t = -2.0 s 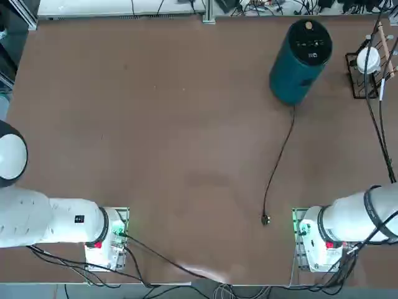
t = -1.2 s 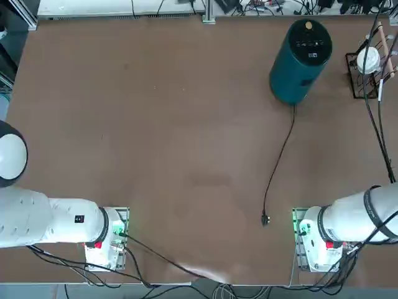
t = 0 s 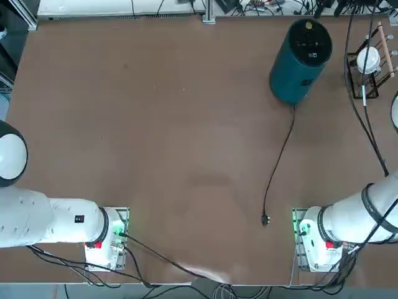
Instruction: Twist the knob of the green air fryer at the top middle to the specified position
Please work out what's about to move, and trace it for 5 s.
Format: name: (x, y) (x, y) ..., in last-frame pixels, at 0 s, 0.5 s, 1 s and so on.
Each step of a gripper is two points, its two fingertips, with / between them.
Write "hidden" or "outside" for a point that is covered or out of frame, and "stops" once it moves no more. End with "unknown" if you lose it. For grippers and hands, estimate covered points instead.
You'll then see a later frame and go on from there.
right gripper: (316, 18)/(336, 17) (306, 20)/(323, 19) (302, 22)/(318, 22) (301, 21)/(317, 23) (301, 21)/(316, 23) (301, 21)/(316, 25) (303, 22)/(317, 26) (304, 23)/(316, 26) (305, 23)/(315, 26) stops

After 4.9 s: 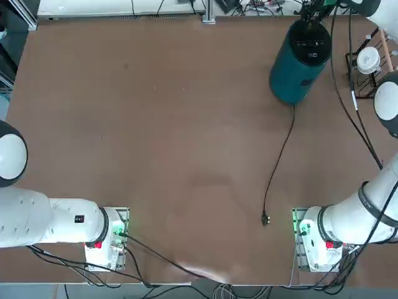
right gripper: (306, 24)/(312, 26) (306, 24)/(311, 27) (308, 23)/(310, 27) (308, 21)/(308, 26) (309, 21)/(307, 25) (310, 23)/(307, 26) (310, 24)/(307, 27) (310, 24)/(307, 28) (310, 24)/(306, 30) (312, 19)/(306, 25) (313, 13)/(306, 19)

